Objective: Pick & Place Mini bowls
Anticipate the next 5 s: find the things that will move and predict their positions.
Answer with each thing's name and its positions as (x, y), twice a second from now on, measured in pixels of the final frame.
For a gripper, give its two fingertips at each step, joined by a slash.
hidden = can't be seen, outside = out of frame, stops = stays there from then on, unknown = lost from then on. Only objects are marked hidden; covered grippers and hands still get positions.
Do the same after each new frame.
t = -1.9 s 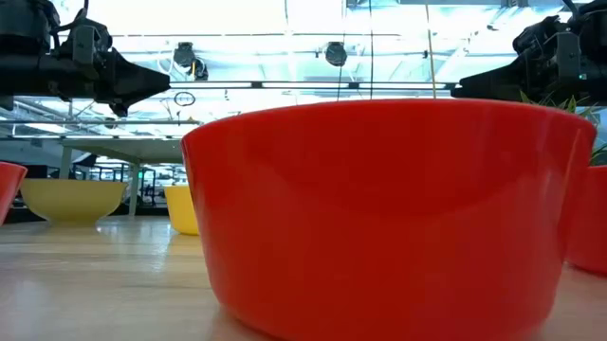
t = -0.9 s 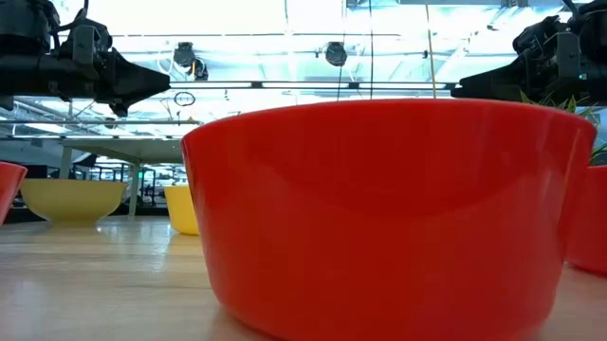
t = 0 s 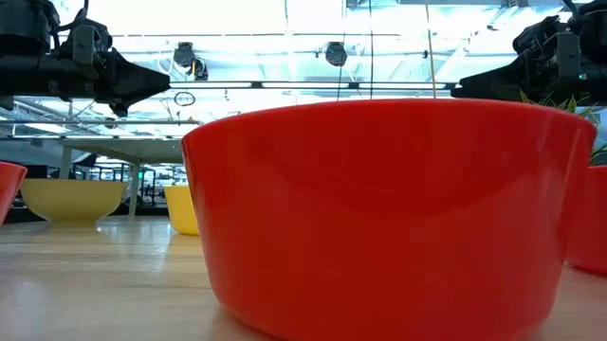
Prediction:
robot's left gripper: (172, 85)/(171, 79) (172, 85)/(170, 79) (172, 85)/(170, 79) (172, 85)/(171, 79) (172, 85)/(171, 79) (172, 85)/(171, 79) (172, 83)/(170, 78) (166, 44)/(162, 35) (167, 26)/(163, 17) (201, 41)/(196, 25) (199, 96)/(191, 78)

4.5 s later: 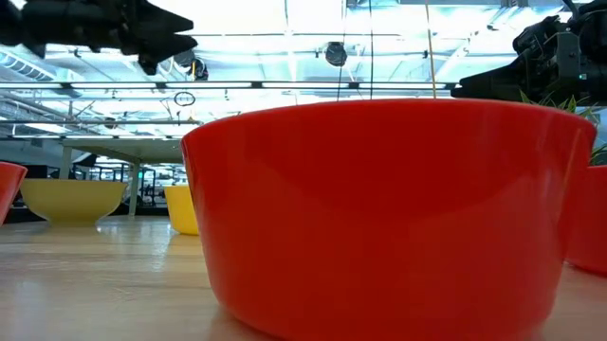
yellow mini bowl: (73, 201) (73, 201) (73, 201) (73, 201) (73, 201) (89, 187) (143, 139) (213, 74) (159, 114) (186, 124) (189, 127)
robot's left gripper: (201, 41)/(196, 25) (199, 96)/(191, 78) (110, 167)/(112, 154) (95, 175)/(101, 173) (66, 208)/(68, 213) (75, 202)/(75, 203) (180, 107)/(179, 106) (222, 77)/(222, 77) (170, 117)/(171, 118) (202, 122)/(203, 122) (191, 130)/(191, 131)

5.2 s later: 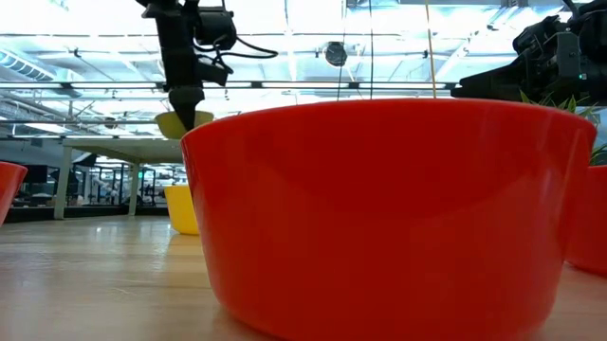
robot's left gripper: (192, 130)/(192, 130) (192, 129)/(192, 130) (192, 132)/(192, 133) (191, 136)/(192, 137) (191, 132)/(193, 137) (207, 98)/(210, 101) (266, 78)/(263, 75) (309, 139)/(303, 144) (318, 188)/(315, 198) (324, 194)/(324, 195) (335, 144)/(335, 145)

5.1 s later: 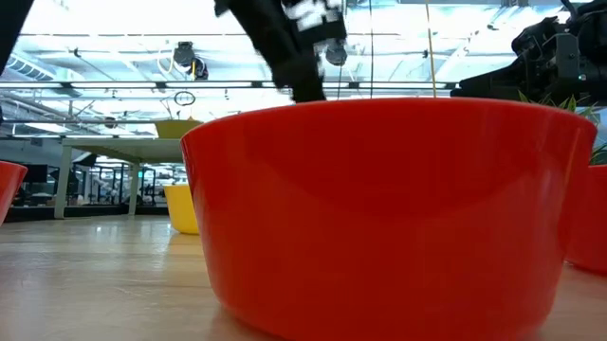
yellow mini bowl: hidden (243, 63) (197, 98) (185, 112) (186, 116) (186, 119) (183, 121) stops
robot's left gripper: (333, 118)/(333, 118) (252, 57)/(252, 57) (199, 103)/(200, 103) (200, 110)/(201, 110) (204, 113)/(205, 114) (198, 115)/(200, 115) (197, 115)/(198, 116) (193, 102)/(199, 104) (217, 92)/(223, 87) (226, 73)/(228, 67) (222, 71)/(224, 65)
robot's right gripper: (460, 116)/(453, 122) (460, 116)/(453, 122) (460, 116)/(453, 122) (460, 116)/(453, 122) (460, 116)/(453, 122) (460, 116)/(453, 122) (460, 116)/(453, 122) (460, 116)/(453, 122) (460, 116)/(453, 122) (471, 44)/(462, 56) (474, 29)/(465, 45)

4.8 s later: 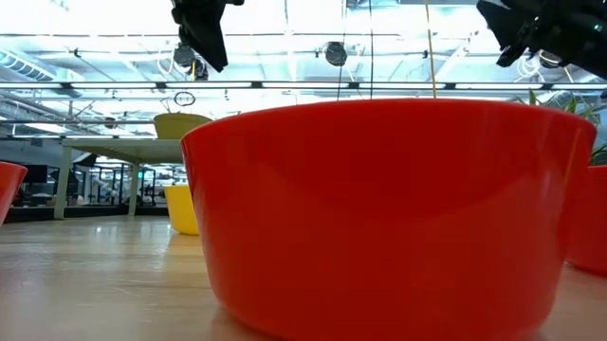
robot's right gripper: (484, 17)/(474, 31) (444, 45)/(439, 59) (399, 122)/(406, 128) (396, 168)/(404, 170) (402, 194)/(412, 194) (408, 210)/(416, 208) (408, 208)/(408, 207) (363, 191)/(363, 191) (309, 196)/(309, 196) (310, 201)/(312, 200) (334, 115)/(335, 120)

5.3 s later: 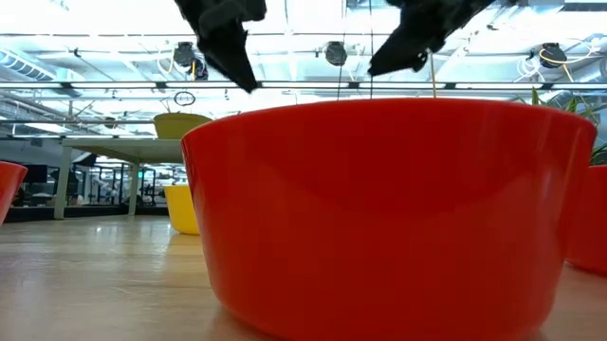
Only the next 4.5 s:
yellow mini bowl: hidden hidden hidden hidden hidden hidden (226, 79) (186, 107) (176, 115) (174, 117)
robot's left gripper: (254, 93)/(256, 89) (284, 112)/(284, 109) (305, 163)/(303, 164) (314, 198)/(312, 204) (315, 196)/(315, 197) (320, 81)/(321, 81) (231, 78)/(232, 79) (203, 106)/(204, 106) (190, 116)/(192, 116) (191, 116)/(193, 117)
robot's right gripper: (370, 76)/(370, 83) (411, 66)/(408, 74) (431, 58)/(427, 69) (435, 70)/(431, 81) (436, 80)/(432, 90) stops

